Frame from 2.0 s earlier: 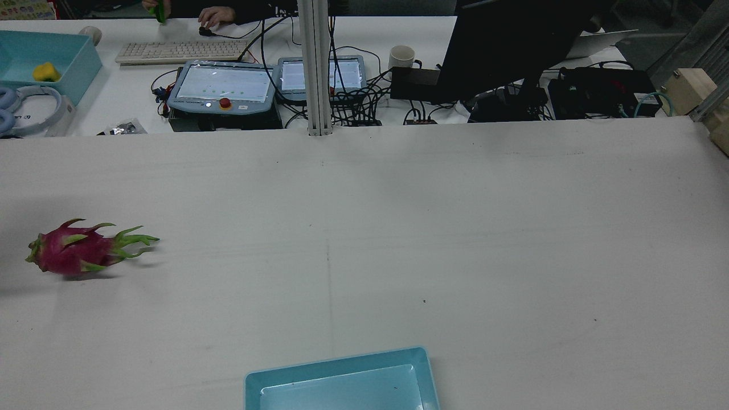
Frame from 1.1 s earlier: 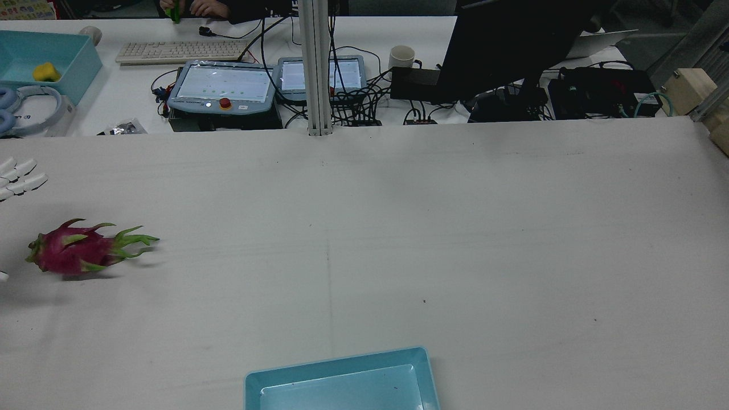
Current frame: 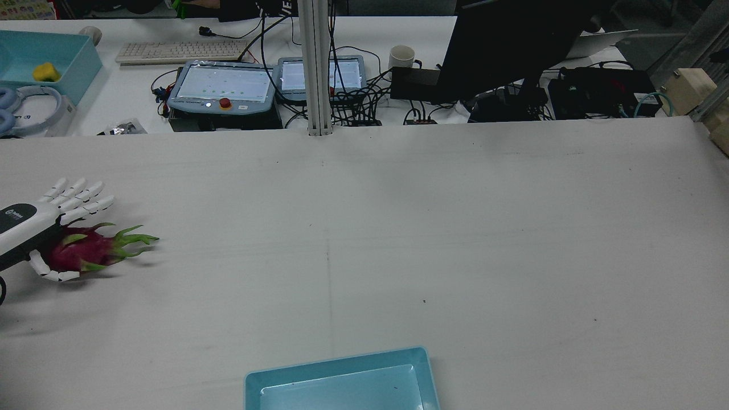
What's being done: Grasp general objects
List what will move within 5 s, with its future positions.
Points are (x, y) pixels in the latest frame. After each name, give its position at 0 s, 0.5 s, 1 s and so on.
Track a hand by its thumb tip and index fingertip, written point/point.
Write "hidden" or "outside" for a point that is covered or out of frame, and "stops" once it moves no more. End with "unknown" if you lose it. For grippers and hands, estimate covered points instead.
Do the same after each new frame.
pink dragon fruit: (82, 249) (82, 249) (72, 253) (57, 263) (17, 295) hidden hidden hidden hidden hidden hidden
white five-fingered robot hand: (79, 274)/(114, 198) (80, 274)/(115, 202) (77, 276)/(98, 235) (80, 258)/(86, 247) (84, 253)/(62, 252) (75, 242)/(60, 229) (35, 247)/(48, 216) outside outside outside outside

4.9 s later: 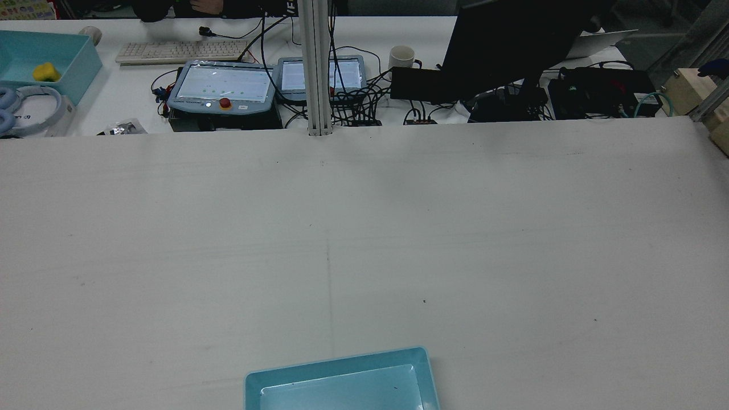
robot's left hand: outside outside outside outside outside outside outside outside outside (62, 252) (241, 277)

